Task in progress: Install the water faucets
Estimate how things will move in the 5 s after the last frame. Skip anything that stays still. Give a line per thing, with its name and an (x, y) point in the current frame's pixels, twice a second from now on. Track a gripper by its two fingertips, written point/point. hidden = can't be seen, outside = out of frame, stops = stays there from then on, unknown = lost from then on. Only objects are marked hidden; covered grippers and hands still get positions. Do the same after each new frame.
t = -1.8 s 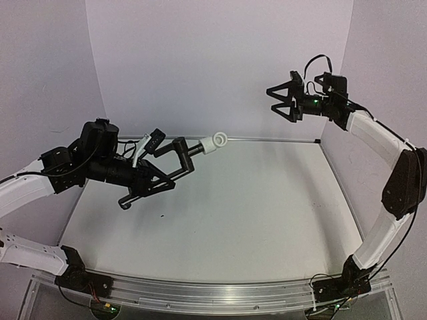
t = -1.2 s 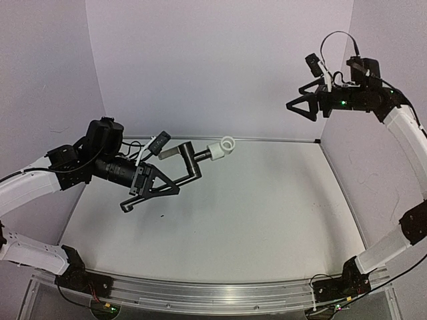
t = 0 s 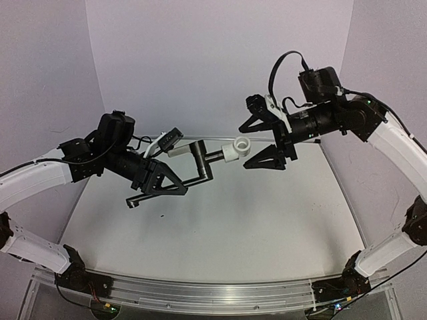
white plastic elbow fitting: (236, 149) (235, 150) (232, 152) (227, 154) (232, 150) (239, 150) (245, 156) (246, 159) (245, 159) (241, 158) (232, 159)
left gripper: (186, 193)/(187, 188) (186, 194)/(187, 189) (184, 195)/(184, 189) (180, 193)/(178, 185) (183, 193)/(183, 186) (188, 194)/(189, 189) (192, 198)/(193, 192) (193, 199)/(193, 194) (191, 198)/(193, 192) (188, 195)/(189, 189) (183, 190)/(181, 181)
right gripper: (244, 165)/(239, 129) (237, 160)/(236, 139) (232, 158)/(234, 144) (227, 158)/(230, 149) (252, 163)/(253, 127) (263, 170)/(261, 122) (254, 173)/(252, 135) (250, 169)/(247, 143) (247, 168)/(245, 148) (243, 167)/(242, 148) (232, 162)/(235, 151)

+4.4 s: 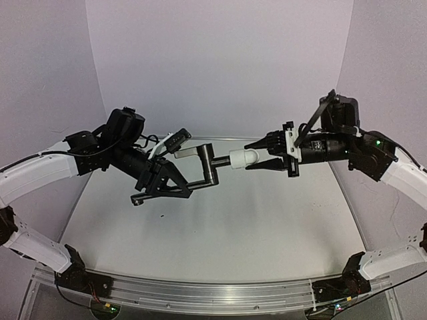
dark metal faucet: (193, 172) (186, 169) (184, 171) (187, 173) (186, 162) (193, 167) (195, 169) (195, 169) (192, 167) (187, 167) (187, 172)
white plastic elbow fitting: (244, 158) (235, 158) (232, 163) (236, 164) (234, 145) (243, 153) (246, 158) (243, 155) (237, 150) (231, 154) (232, 162)
left gripper: (189, 197)/(191, 191) (185, 191)/(183, 183) (183, 191)/(180, 182) (186, 194)/(183, 186) (186, 186)/(186, 181) (191, 191)/(192, 186) (194, 193)/(194, 188) (193, 193)/(194, 188) (191, 190)/(191, 185) (186, 187)/(183, 178) (184, 190)/(181, 181)
right gripper: (246, 168)/(244, 147) (235, 163)/(237, 150) (229, 150)/(233, 142) (244, 138)/(247, 116) (273, 173)/(273, 122) (260, 179)/(257, 139) (251, 174)/(247, 148) (244, 165)/(242, 145) (237, 156)/(238, 139) (229, 149)/(233, 147) (230, 143)/(235, 149)

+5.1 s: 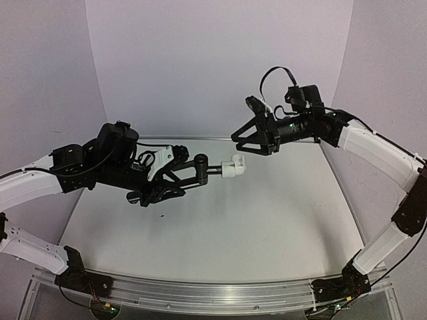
dark metal faucet: (189, 175) (181, 165) (187, 165) (187, 163) (188, 163) (188, 164) (184, 162) (181, 166) (188, 175) (189, 176) (184, 170)
white plastic elbow fitting: (234, 167) (225, 150) (234, 147) (236, 145) (235, 146) (234, 147) (232, 147) (229, 157) (236, 171) (237, 170) (233, 164)
left gripper: (185, 193)/(183, 185) (182, 187)/(180, 182) (185, 189)/(186, 184) (186, 189)/(187, 183) (186, 188)/(187, 183) (185, 188)/(186, 183) (184, 186)/(182, 179) (182, 185)/(178, 177) (186, 194)/(183, 185) (187, 195)/(184, 186) (184, 191)/(181, 181)
right gripper: (232, 137)/(236, 147) (260, 123)/(265, 93) (256, 173)/(253, 123) (237, 172)/(235, 133) (234, 162)/(233, 131) (231, 158)/(231, 134) (227, 157)/(228, 138) (222, 158)/(225, 148) (223, 161)/(225, 144) (228, 175)/(228, 151) (224, 178)/(228, 161)

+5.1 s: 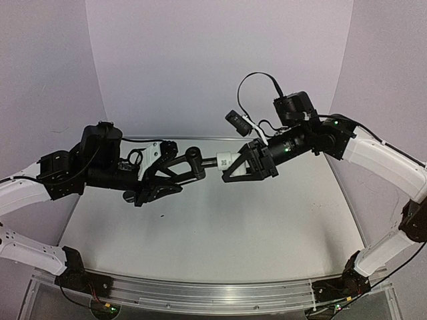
dark metal faucet: (183, 169) (184, 168) (185, 165) (186, 162) (186, 160) (186, 158) (184, 159) (181, 163) (183, 170) (185, 170) (188, 168)
white plastic elbow fitting: (232, 163) (232, 162) (235, 155) (237, 148) (237, 145) (234, 144) (230, 144) (226, 149) (228, 160) (232, 158) (237, 154)
left gripper: (183, 189)/(179, 179) (183, 187)/(180, 177) (184, 186)/(182, 179) (185, 186)/(185, 180) (185, 185)/(185, 180) (184, 183)/(184, 178) (183, 183)/(182, 176) (181, 184)/(178, 175) (180, 189)/(177, 180) (183, 192)/(181, 183) (186, 192)/(186, 186)
right gripper: (222, 177)/(228, 163) (221, 164)/(225, 160) (232, 168)/(234, 143) (243, 171)/(242, 127) (241, 167)/(241, 124) (234, 160)/(235, 128) (226, 155)/(228, 133) (221, 153)/(226, 143) (225, 148)/(230, 147) (237, 123)/(240, 115) (243, 157)/(240, 127)

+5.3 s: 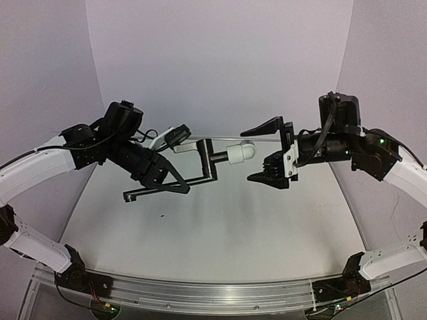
dark metal faucet: (190, 167) (193, 166) (191, 164) (185, 162) (180, 159) (179, 159) (181, 161) (190, 167) (197, 169) (199, 167) (185, 176)
white plastic elbow fitting: (241, 152) (244, 153) (242, 151) (235, 150) (229, 151) (228, 150) (228, 147) (239, 153) (247, 156) (248, 153) (232, 162)
left gripper: (188, 193)/(189, 187) (190, 192)/(192, 187) (189, 191)/(190, 184) (185, 186)/(182, 177) (180, 179)/(177, 169) (179, 178)/(176, 169) (181, 184)/(178, 176) (190, 191)/(189, 185) (196, 195)/(197, 189) (197, 193)/(198, 188) (182, 197)/(181, 188)
right gripper: (247, 178)/(240, 135) (239, 171)/(235, 140) (231, 165)/(230, 142) (222, 162)/(224, 144) (215, 155)/(220, 152) (225, 134)/(230, 132) (255, 129)/(261, 95) (250, 161)/(251, 115) (241, 175)/(241, 134) (238, 165)/(239, 141) (220, 174)/(222, 157)

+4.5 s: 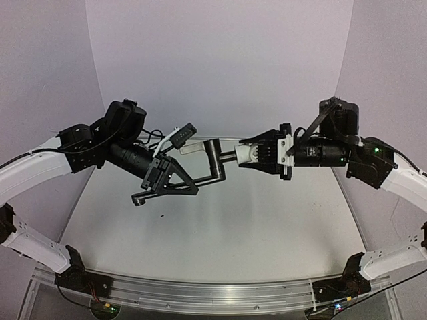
dark metal faucet: (199, 167) (185, 176) (181, 175) (180, 173) (183, 165) (190, 165) (194, 168) (193, 166) (185, 165) (180, 163) (181, 169)
white plastic elbow fitting: (248, 153) (232, 162) (228, 163) (224, 160) (227, 144) (236, 145) (244, 152) (242, 151) (235, 153) (228, 156) (227, 163)
left gripper: (197, 193)/(198, 188) (182, 197)/(181, 188) (178, 196)/(176, 186) (177, 193)/(174, 184) (181, 189)/(180, 183) (187, 192)/(188, 186) (191, 195)/(193, 190) (190, 193)/(191, 187) (185, 188)/(182, 179) (179, 179)/(176, 170) (178, 184)/(175, 175)
right gripper: (238, 165)/(239, 141) (220, 174)/(222, 157) (220, 144)/(223, 137) (226, 104)/(230, 99) (242, 153)/(240, 118) (245, 173)/(242, 130) (240, 165)/(238, 135) (234, 166)/(235, 143) (225, 168)/(228, 153) (217, 163)/(221, 167) (224, 140)/(228, 149)

